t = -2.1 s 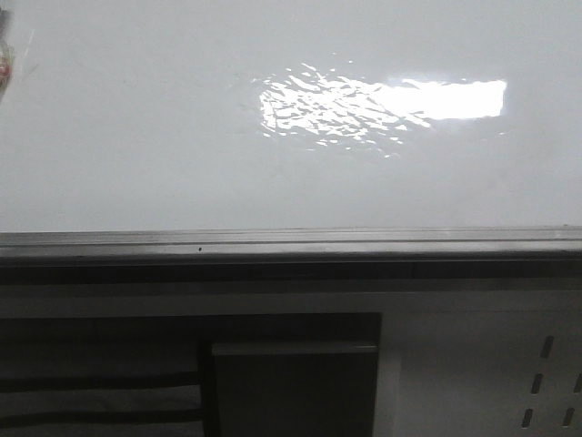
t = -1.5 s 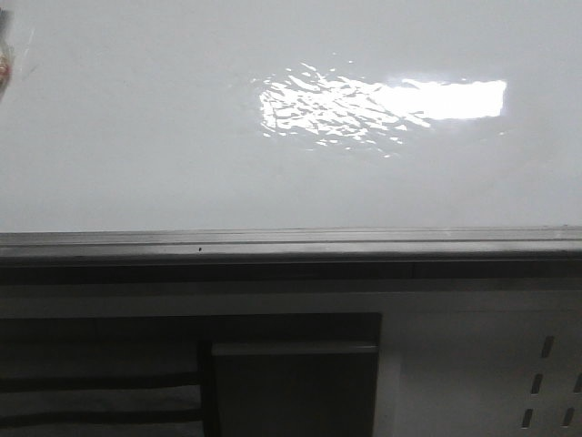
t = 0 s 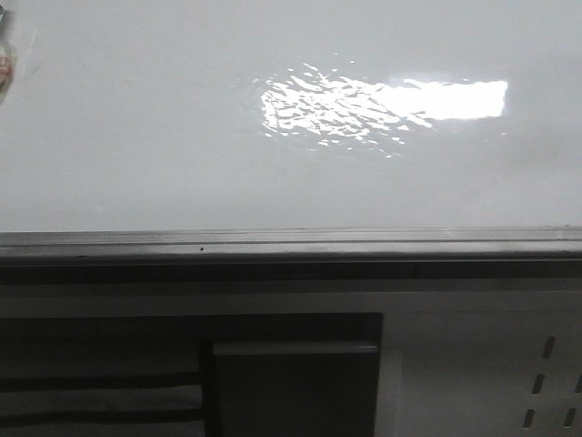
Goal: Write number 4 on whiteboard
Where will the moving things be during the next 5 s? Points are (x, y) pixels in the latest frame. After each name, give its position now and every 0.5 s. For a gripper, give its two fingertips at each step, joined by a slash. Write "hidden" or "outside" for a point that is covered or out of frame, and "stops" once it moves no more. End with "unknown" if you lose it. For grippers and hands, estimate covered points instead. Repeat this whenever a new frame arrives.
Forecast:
tape-wrapped black marker: (1, 66) (1, 66) (1, 66) (1, 66) (1, 66) (2, 63) (3, 61) (15, 49) (33, 29) (92, 27) (179, 36)
left gripper: outside outside outside outside outside outside (21, 98)/(7, 38) (25, 88)/(11, 33) (31, 72)/(16, 24) (81, 75)/(65, 27) (159, 91)/(144, 39)

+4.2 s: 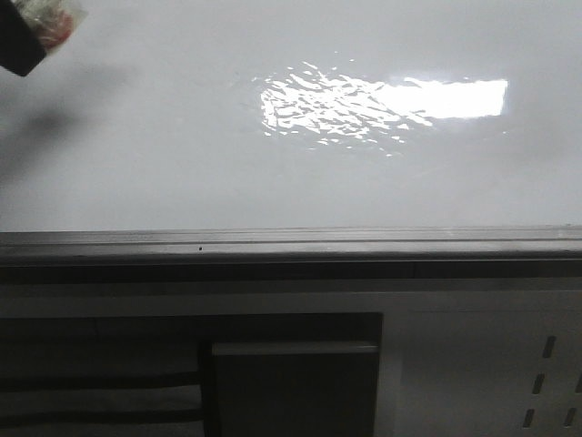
tape-wrapped black marker: (40, 22) (127, 31) (214, 40) (284, 47) (360, 29) (467, 14) (464, 15) (395, 20) (366, 68) (373, 64) (369, 142)
left gripper: (34, 66)/(18, 20) (112, 81)/(97, 32) (190, 97)/(175, 43) (253, 109)/(239, 53) outside outside outside outside outside outside outside
right gripper: outside outside outside (327, 5)/(353, 27) outside outside outside (388, 6)/(412, 11) (383, 51)/(411, 55) (390, 47)/(419, 50) (383, 123)/(415, 125)

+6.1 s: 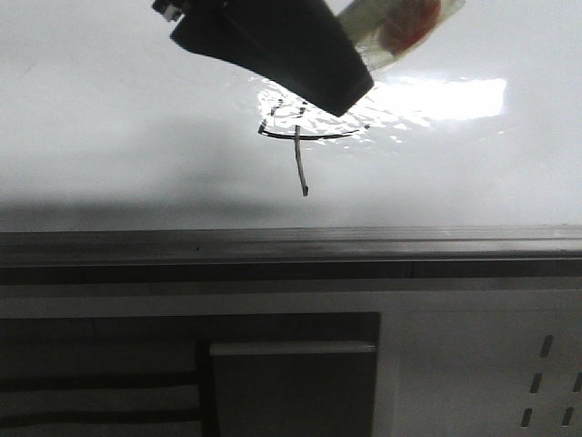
tape-wrapped black marker: (387, 24) (383, 18) (380, 13) hidden hidden hidden hidden hidden hidden hidden hidden
left gripper: (356, 99)/(338, 46) (355, 90)/(336, 36) (355, 80)/(335, 27) outside outside outside outside outside outside outside outside

